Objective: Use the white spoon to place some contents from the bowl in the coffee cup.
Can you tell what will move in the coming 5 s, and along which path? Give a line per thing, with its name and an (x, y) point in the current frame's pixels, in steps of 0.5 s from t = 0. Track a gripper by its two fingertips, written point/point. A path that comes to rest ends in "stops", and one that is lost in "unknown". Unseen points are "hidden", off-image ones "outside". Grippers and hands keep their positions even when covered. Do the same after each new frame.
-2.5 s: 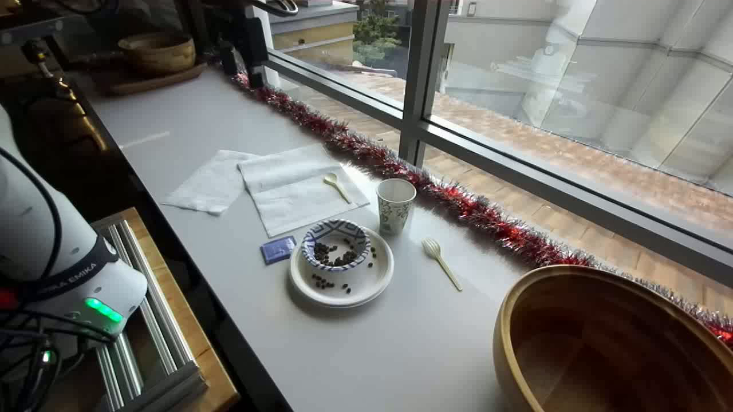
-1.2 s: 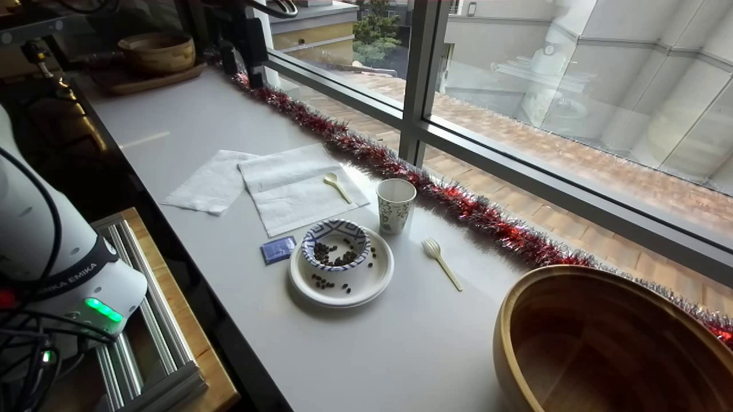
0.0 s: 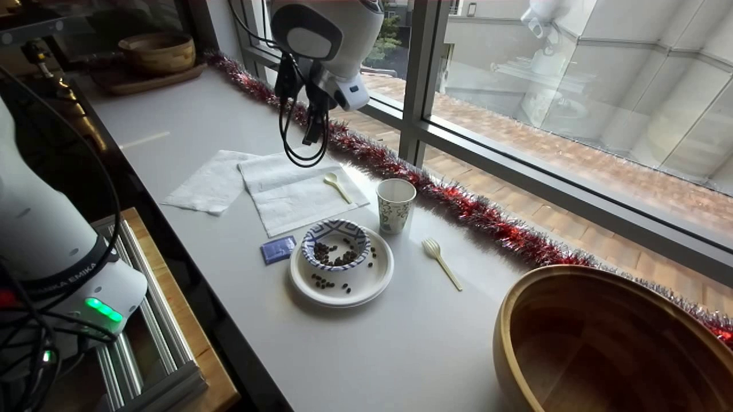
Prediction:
gripper: (306, 144)/(308, 118) (321, 158)/(334, 135) (322, 159)/(336, 136) (322, 173)/(341, 153) (328, 183)/(340, 173) (339, 184)/(340, 184) (339, 185)/(348, 178) (338, 186)/(347, 179) (333, 186)/(346, 178) (329, 188)/(343, 180) (331, 189)/(338, 186)

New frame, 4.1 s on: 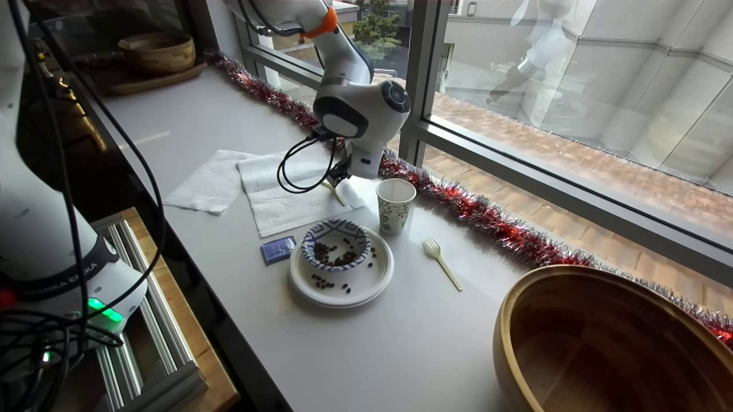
white plastic spoon: (332, 190) (333, 191) (335, 185) (338, 177) (318, 176) (326, 199) (344, 215) (354, 233) (360, 249) stops
gripper: (332, 186)/(345, 178) (328, 190)/(342, 182) (333, 188)/(337, 186) (331, 179)/(334, 177) (305, 170)/(309, 168) (316, 199)/(321, 197) (335, 212)/(340, 209) (353, 231)/(357, 228) (357, 254)/(361, 251) (356, 253)/(360, 251) (362, 251)/(366, 248)

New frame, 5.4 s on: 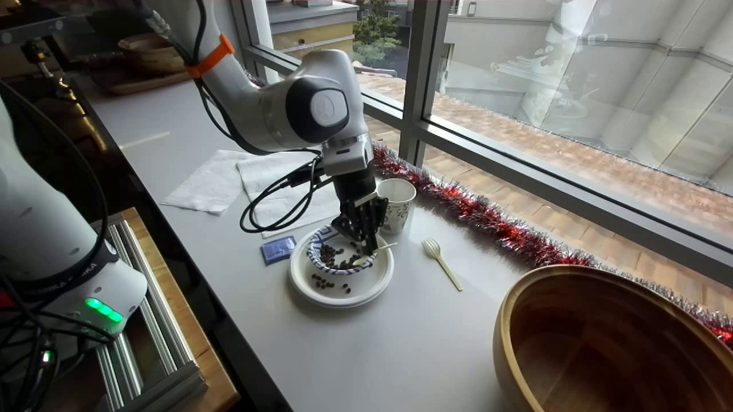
white plastic spoon: (371, 253) (369, 248) (370, 244) (370, 249) (367, 251) (359, 250) (347, 248) (341, 245) stops
gripper: (369, 253)/(373, 250) (367, 247)/(371, 244) (368, 243)/(371, 240) (368, 247)/(372, 244) (364, 250)/(368, 247) (358, 249)/(361, 246) (347, 247)/(351, 244) (340, 243)/(344, 241) stops

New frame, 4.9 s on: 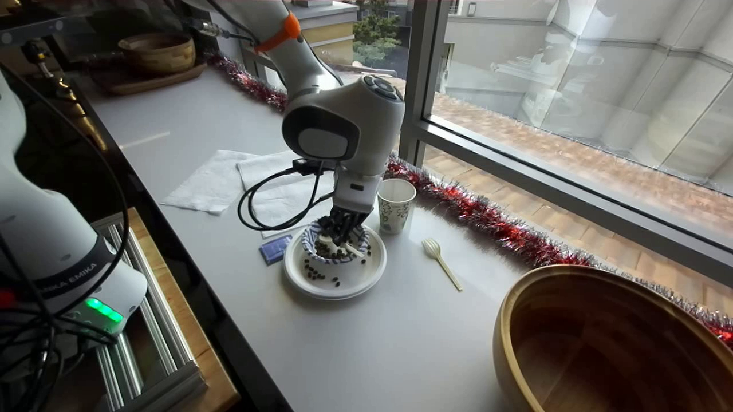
white plastic spoon: (339, 245) (342, 243) (345, 241) (345, 232) (358, 220) (383, 209) (408, 199) (414, 197) (413, 198) (412, 191) (411, 179)
gripper: (337, 244)/(341, 242) (340, 242)/(344, 240) (344, 240)/(348, 238) (342, 234)/(346, 231) (354, 198)/(359, 196) (385, 182)/(391, 181) (408, 191)/(414, 190) (408, 203)/(413, 200) (407, 204)/(412, 201) (414, 181)/(418, 177) (411, 167)/(415, 163)

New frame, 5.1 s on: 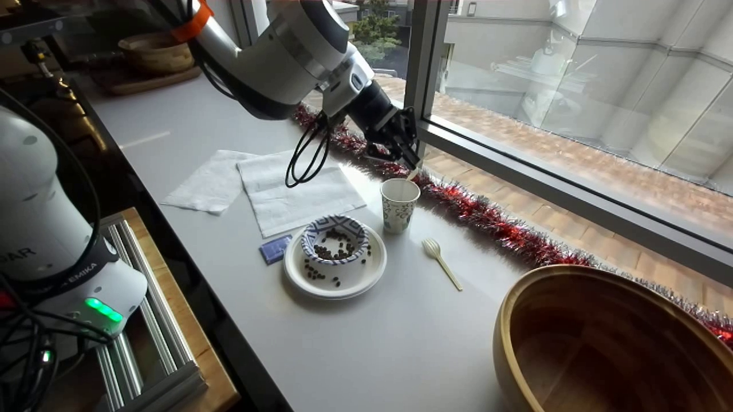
white plastic spoon: (411, 175) (389, 161) (340, 144) (324, 154) (308, 167) (305, 168) (317, 175) (325, 186) stops
gripper: (412, 167)/(416, 163) (386, 160)/(390, 155) (342, 145)/(346, 141) (318, 154)/(321, 150) (304, 167)/(308, 164) (303, 171)/(307, 169) (316, 175)/(320, 174) (323, 185)/(327, 184) (323, 195)/(332, 193) (299, 186)/(322, 177) (290, 181)/(318, 169)

